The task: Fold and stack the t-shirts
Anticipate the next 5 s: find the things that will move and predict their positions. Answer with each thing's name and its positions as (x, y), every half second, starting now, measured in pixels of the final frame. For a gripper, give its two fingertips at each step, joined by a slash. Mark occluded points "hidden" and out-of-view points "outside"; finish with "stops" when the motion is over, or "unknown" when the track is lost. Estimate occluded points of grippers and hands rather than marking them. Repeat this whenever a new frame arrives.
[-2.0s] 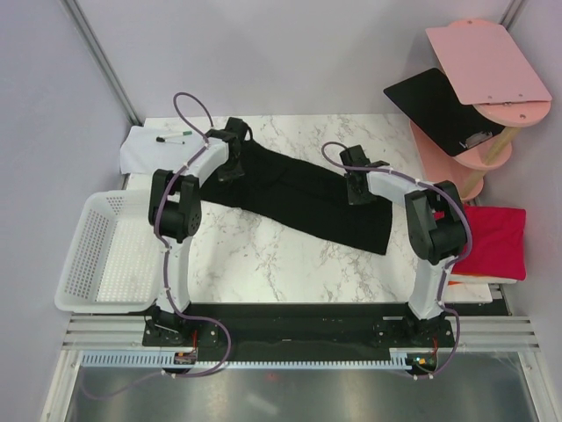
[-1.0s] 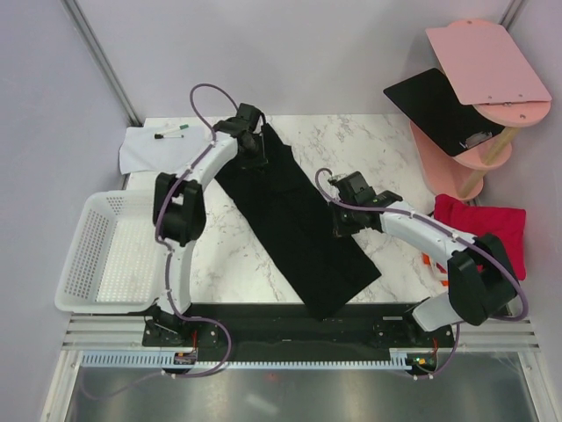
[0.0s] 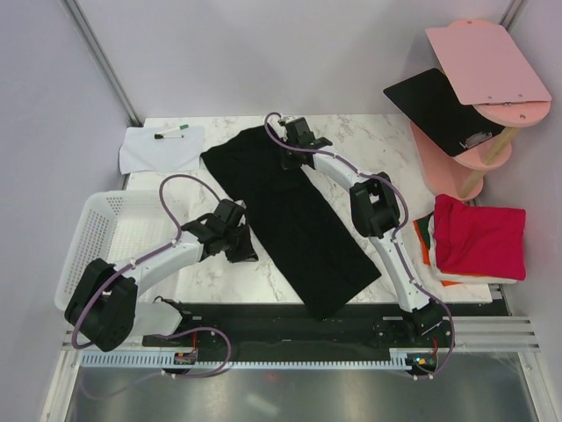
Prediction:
black t-shirt: (290, 217) (303, 209) (312, 207) (311, 204) (311, 207) (311, 207) (311, 207) (311, 207) (310, 206) (310, 202) (311, 182)
robot's left gripper: (257, 258)/(257, 258) (292, 257)/(292, 257) (306, 266)/(306, 266) (275, 264)/(275, 264) (267, 244)/(289, 243) (254, 279)/(274, 276) (264, 284)/(281, 280) (275, 285)/(281, 284) (276, 285)/(276, 285) (276, 280)/(276, 280) (285, 224)/(285, 224)
robot's right gripper: (284, 165)/(284, 165) (309, 155)/(309, 155) (325, 151)/(325, 151) (337, 153)/(337, 153) (337, 157)/(361, 161) (353, 234)/(375, 240) (351, 276)/(369, 285) (349, 294)/(355, 297) (354, 287)/(354, 287) (354, 275)/(354, 275) (353, 234)/(353, 234)

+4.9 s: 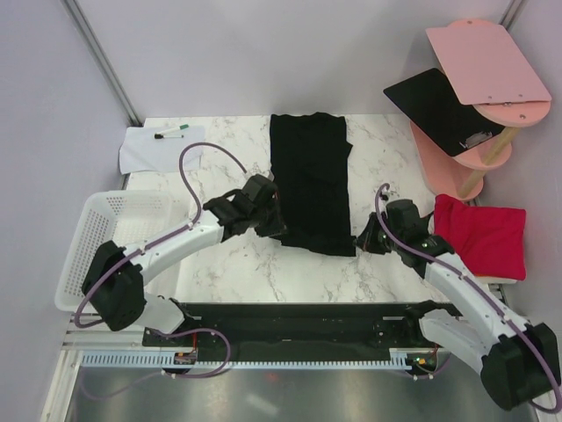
black t-shirt: (311, 183) (309, 174) (309, 171) (309, 171) (309, 171) (308, 172) (308, 182) (309, 187) (307, 171) (306, 164) (306, 159)
robot's left gripper: (286, 229)/(286, 229) (279, 197)/(279, 197) (274, 186)/(285, 182) (251, 201)/(275, 193) (257, 225)/(277, 217) (279, 224)/(279, 224) (278, 234)/(278, 234) (276, 233)/(276, 233) (285, 171)/(285, 171) (282, 139)/(282, 139) (284, 134)/(285, 133)
robot's right gripper: (354, 242)/(354, 242) (340, 195)/(340, 195) (333, 169)/(333, 169) (340, 169)/(361, 173) (341, 214)/(356, 219) (343, 229)/(343, 229) (345, 230)/(345, 230) (352, 234)/(352, 234) (343, 185)/(343, 185) (342, 151)/(342, 151) (350, 136)/(350, 136)

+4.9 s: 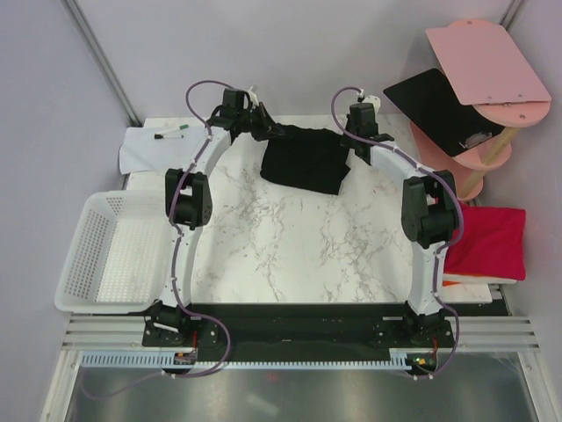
black t-shirt: (306, 159) (308, 157) (310, 155) (310, 156) (304, 183) (305, 196) stops
stack of folded red, white and orange t-shirts: (472, 241) (472, 241) (472, 241) (472, 241) (472, 241) (472, 241) (472, 241) (472, 241) (472, 241) (456, 235) (416, 222)
robot's left gripper: (284, 134)/(285, 133) (269, 148)/(282, 135) (276, 161)/(290, 151) (284, 170)/(284, 170) (278, 215)/(278, 215) (270, 212)/(285, 208) (271, 224)/(286, 221) (270, 224)/(285, 222) (268, 225)/(284, 223) (262, 224)/(280, 222) (253, 221)/(272, 219)
robot's right gripper: (350, 137)/(350, 137) (344, 139)/(368, 145) (342, 157)/(364, 165) (337, 172)/(337, 172) (332, 198)/(332, 198) (340, 194)/(370, 195) (397, 225)/(423, 219) (406, 231)/(428, 223) (419, 233)/(435, 227) (416, 233)/(416, 233) (368, 221)/(368, 221)

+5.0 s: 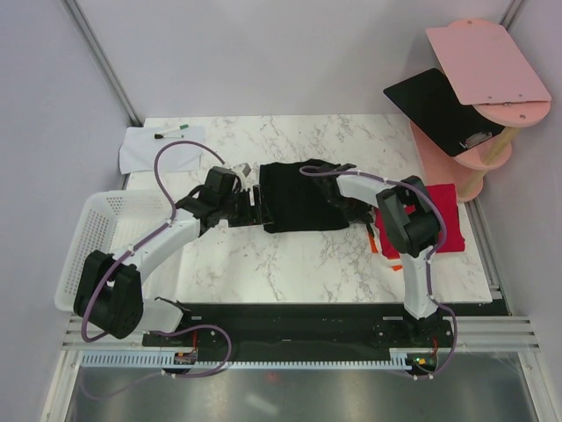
black t-shirt: (306, 196) (297, 195) (288, 191) (275, 195) (265, 198) (262, 201) (267, 203) (292, 204) (344, 197) (374, 192) (385, 192)
stack of folded red, white and orange t-shirts: (417, 222) (386, 209) stops
robot's left gripper: (254, 221)/(272, 219) (245, 219)/(265, 215) (260, 205)/(260, 205) (238, 215)/(238, 215) (238, 215)/(238, 215) (238, 216)/(238, 216) (213, 210)/(238, 200) (206, 209)/(232, 198) (206, 212)/(233, 202) (208, 215)/(234, 205) (229, 216)/(255, 209)
robot's right gripper: (370, 222)/(370, 222) (339, 210)/(343, 209) (310, 193)/(337, 188) (298, 199)/(325, 196) (291, 199)/(313, 203) (277, 203)/(284, 205) (290, 207)/(290, 207) (309, 194)/(309, 194) (363, 182)/(363, 182) (392, 178)/(393, 178) (410, 188)/(423, 188)

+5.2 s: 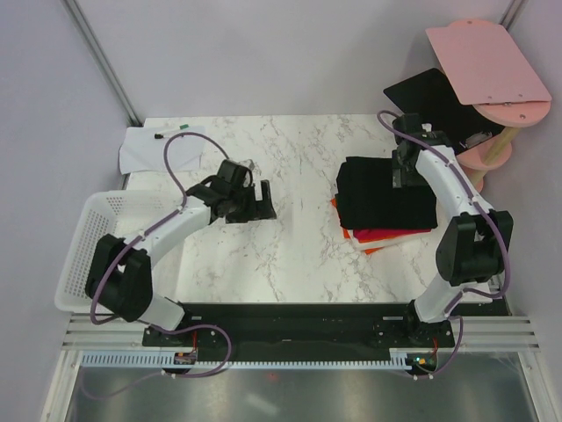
black t-shirt: (386, 193) (386, 193) (387, 193) (389, 194) (392, 195) (388, 195) (387, 195) (390, 196) (411, 202) (444, 219) (458, 225)
stack of folded red, white and orange t-shirts: (384, 209) (384, 209) (384, 209) (384, 209) (384, 209) (384, 209) (384, 209) (386, 210) (406, 215) (438, 231) (452, 238)
robot's left gripper: (248, 219)/(274, 216) (308, 216)/(330, 214) (341, 216)/(347, 216) (360, 210)/(360, 210) (367, 220)/(367, 220) (329, 224)/(354, 225) (266, 219)/(292, 215) (254, 231)/(280, 226) (251, 236)/(278, 231) stops
robot's right gripper: (409, 189)/(439, 187) (403, 169)/(437, 172) (387, 186)/(418, 189) (395, 191)/(426, 194) (394, 195)/(424, 197) (388, 176)/(419, 179) (335, 185)/(335, 185) (336, 200)/(336, 200) (355, 202)/(355, 202) (386, 218)/(386, 218) (401, 220)/(402, 220)

